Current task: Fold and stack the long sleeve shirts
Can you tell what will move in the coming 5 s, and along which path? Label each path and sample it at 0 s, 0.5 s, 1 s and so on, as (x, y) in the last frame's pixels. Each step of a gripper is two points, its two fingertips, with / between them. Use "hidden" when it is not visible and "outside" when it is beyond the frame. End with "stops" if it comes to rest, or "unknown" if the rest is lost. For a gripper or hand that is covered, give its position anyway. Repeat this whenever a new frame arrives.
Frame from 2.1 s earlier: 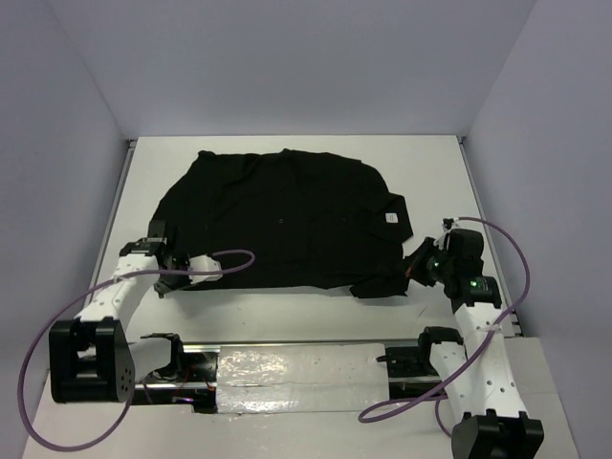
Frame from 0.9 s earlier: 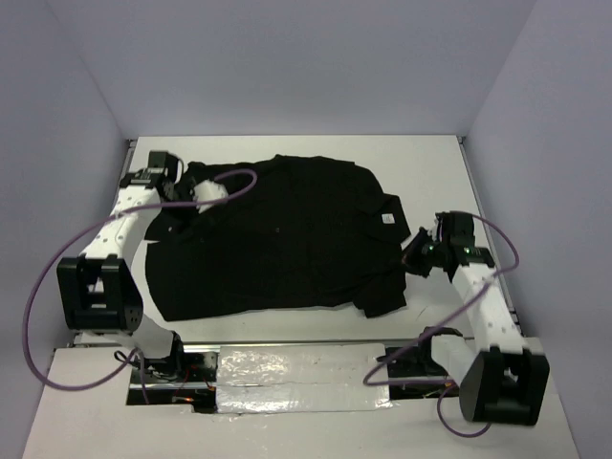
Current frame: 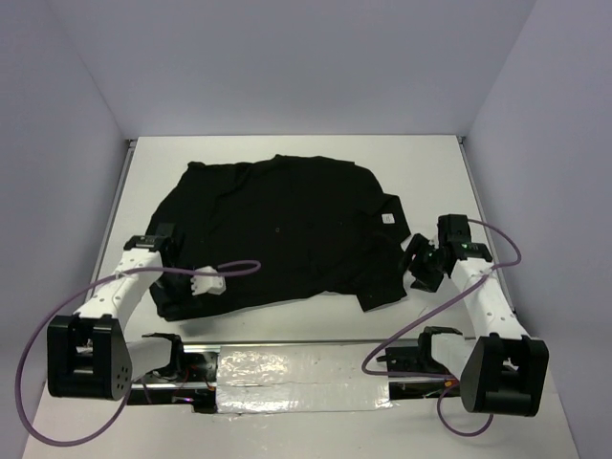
black long sleeve shirt: (274, 236) (274, 236) (274, 235) (275, 234) (275, 234) (275, 234) (275, 234) (275, 233) (280, 226) (282, 219) (284, 213)
robot's left gripper: (172, 296)/(173, 317) (161, 304)/(161, 331) (165, 308)/(165, 308) (165, 295)/(165, 295) (165, 294)/(165, 294) (164, 293)/(164, 293) (164, 292)/(164, 292) (164, 292)/(164, 292) (170, 245)/(170, 245) (164, 237)/(164, 237) (164, 240)/(164, 240)
robot's right gripper: (393, 271)/(411, 285) (390, 276)/(406, 289) (391, 281)/(404, 291) (393, 280)/(403, 286) (400, 284)/(400, 284) (394, 285)/(403, 290) (399, 287)/(399, 287) (400, 275)/(400, 275) (396, 198)/(396, 198) (398, 138)/(398, 138) (391, 95)/(391, 95)

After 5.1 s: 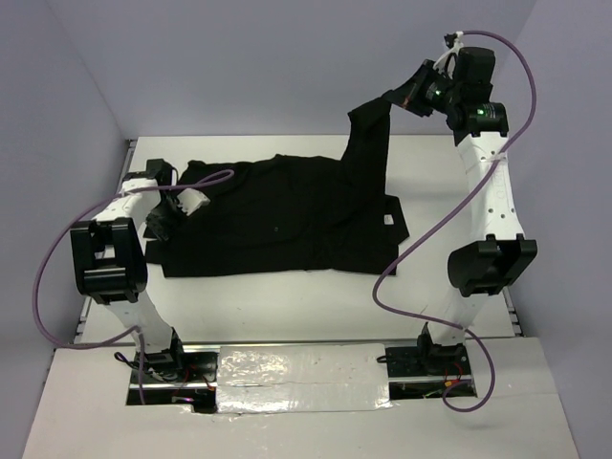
black long sleeve shirt: (284, 212) (282, 212) (280, 212) (279, 213) (277, 216) (276, 218) (272, 229) (268, 241) stops
robot's left gripper: (165, 241)/(165, 241) (161, 241)/(166, 244) (127, 214)/(143, 215) (141, 254)/(163, 251) (153, 268)/(177, 263) (174, 263)/(177, 262) (160, 260)/(160, 260) (148, 290)/(159, 287) (140, 188)/(154, 193) (260, 189)/(265, 195) (264, 205)/(271, 211)
robot's right gripper: (387, 97)/(387, 97) (382, 94)/(382, 94) (370, 97)/(370, 97) (347, 98)/(369, 113) (395, 230)/(406, 237) (382, 260)/(394, 270) (398, 265)/(398, 265) (386, 283)/(400, 297) (400, 218)/(403, 220) (338, 173)/(346, 177) (335, 181)/(343, 185)

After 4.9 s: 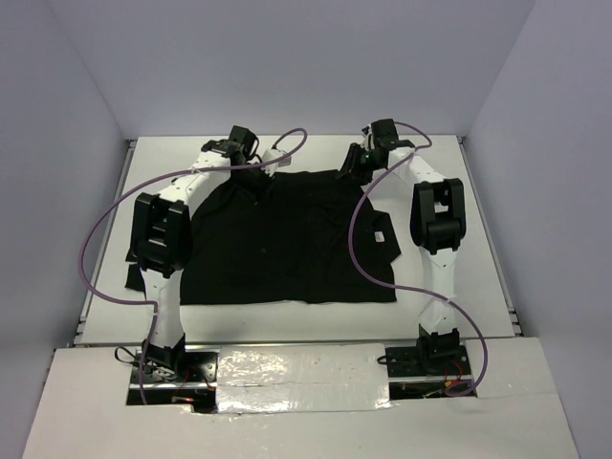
robot's left gripper: (264, 205)/(270, 211) (265, 204)/(271, 209) (265, 204)/(271, 210) (272, 198)/(280, 210) (306, 170)/(312, 198) (309, 174)/(318, 200) (314, 187)/(314, 187) (310, 145)/(310, 145) (313, 124)/(313, 124) (300, 181)/(300, 181) (305, 227)/(305, 227)
robot's right gripper: (335, 180)/(343, 184) (333, 188)/(341, 192) (332, 192)/(335, 193) (328, 188)/(328, 188) (324, 171)/(324, 171) (321, 171)/(321, 171) (323, 165)/(323, 165) (348, 166)/(357, 176) (363, 202)/(370, 206) (369, 216)/(376, 220) (373, 231)/(382, 234)

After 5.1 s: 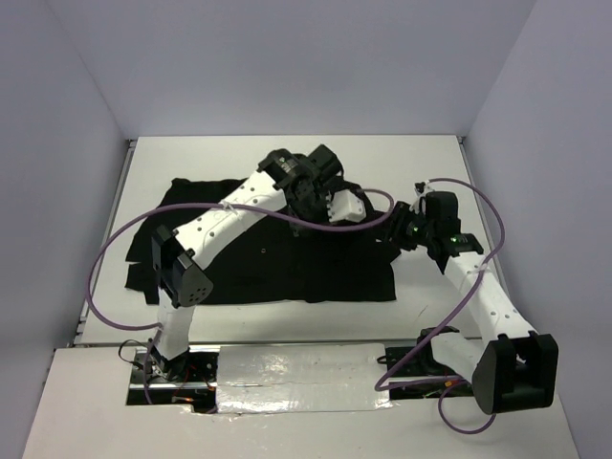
robot's left gripper: (307, 236)/(307, 236) (315, 279)/(315, 279) (315, 289)/(315, 289) (320, 290)/(320, 290) (330, 255)/(330, 255) (325, 238)/(325, 238) (322, 219)/(322, 237) (315, 197)/(320, 225) (216, 207)/(224, 216) (161, 254)/(173, 269) (159, 247)/(172, 265)
robot's right gripper: (373, 233)/(382, 237) (378, 241)/(388, 245) (379, 244)/(389, 248) (381, 248)/(391, 252) (385, 251)/(394, 256) (383, 250)/(393, 255) (380, 252)/(393, 258) (370, 257)/(381, 257) (330, 286)/(334, 269) (332, 281)/(336, 263) (333, 282)/(337, 265)

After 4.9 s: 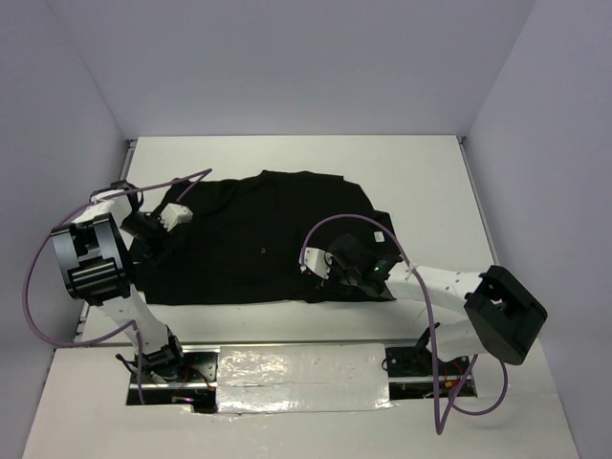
robot's left gripper: (159, 250)/(172, 268) (165, 256)/(169, 262) (161, 247)/(171, 261) (162, 248)/(169, 258) (166, 264)/(168, 267) stops
robot's right gripper: (334, 283)/(337, 265) (335, 275)/(336, 271) (333, 273)/(336, 261) (329, 270)/(333, 259) (329, 264)/(329, 264) (324, 269)/(328, 258) (328, 266)/(328, 266) (333, 263)/(333, 263) (335, 280)/(335, 280) (334, 293)/(336, 281) (356, 227)/(379, 216)

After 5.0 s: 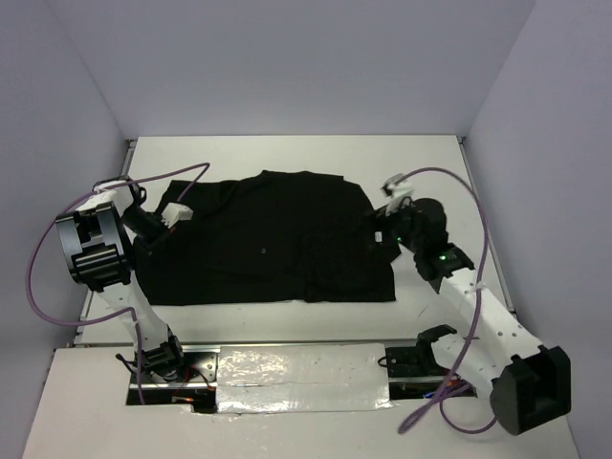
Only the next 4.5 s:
black long sleeve shirt: (266, 242) (266, 242) (266, 242) (266, 240) (266, 236) (266, 236) (267, 237) (268, 239) (269, 247) (269, 259)
robot's left gripper: (165, 263)/(165, 263) (167, 265)/(167, 265) (167, 265)/(167, 265) (164, 260)/(164, 260) (161, 252)/(166, 254) (137, 232)/(153, 234) (126, 292)/(146, 285) (157, 286)/(159, 285) (157, 290)/(157, 290) (138, 303)/(160, 300)
robot's right gripper: (356, 227)/(379, 216) (368, 229)/(382, 231) (362, 225)/(369, 226) (366, 212)/(366, 212) (362, 209)/(371, 209) (379, 193)/(394, 194) (385, 262)/(404, 274) (373, 266)/(378, 269) (384, 283)/(384, 283) (384, 295)/(397, 304)

